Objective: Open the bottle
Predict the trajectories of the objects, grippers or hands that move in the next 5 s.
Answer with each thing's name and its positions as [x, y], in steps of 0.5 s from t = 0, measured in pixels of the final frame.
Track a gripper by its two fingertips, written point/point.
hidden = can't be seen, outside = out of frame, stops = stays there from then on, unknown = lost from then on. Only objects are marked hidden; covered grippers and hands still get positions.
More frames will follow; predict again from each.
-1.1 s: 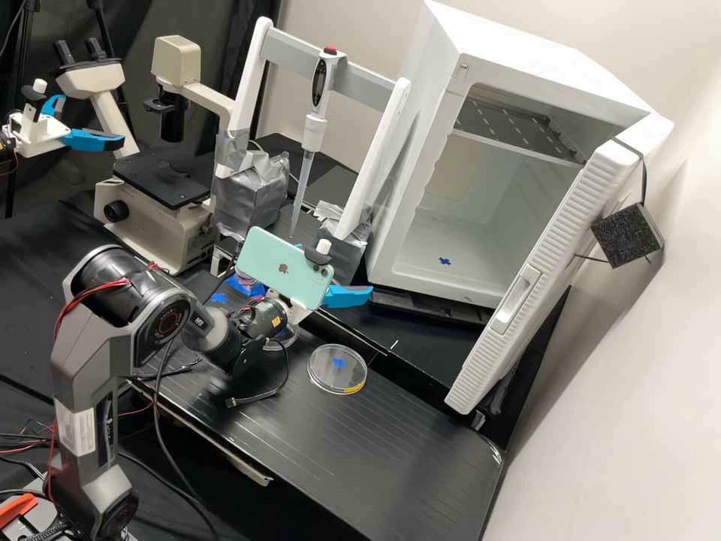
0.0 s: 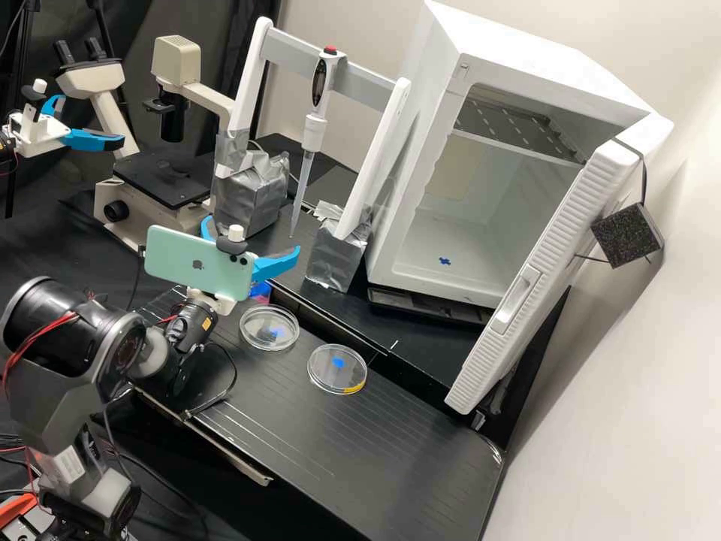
white bottle cap: [248, 261] [248, 261] [248, 261] [248, 261] [248, 261] [248, 261] [248, 261] [248, 258] [241, 252] [214, 265] [207, 275]
robot's right gripper: [302, 253]/[210, 218] [297, 263]/[209, 230] [267, 248]/[250, 241] [266, 250]/[250, 243] [264, 251]/[248, 245] [264, 251]/[247, 245] [264, 252]/[248, 246] [264, 251]/[248, 245] [265, 239]/[249, 232] [221, 256]/[203, 250] [228, 267]/[210, 262]

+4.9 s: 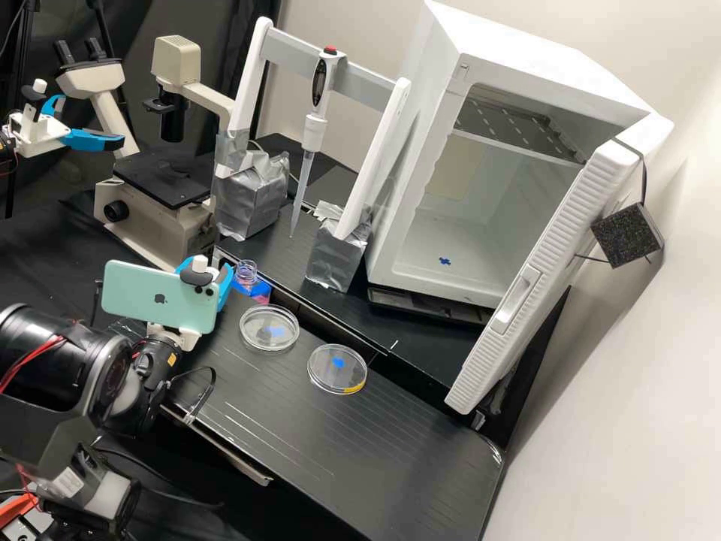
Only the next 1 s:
robot's right gripper: [225, 266]/[207, 261] [224, 272]/[206, 267] [264, 292]/[170, 263]

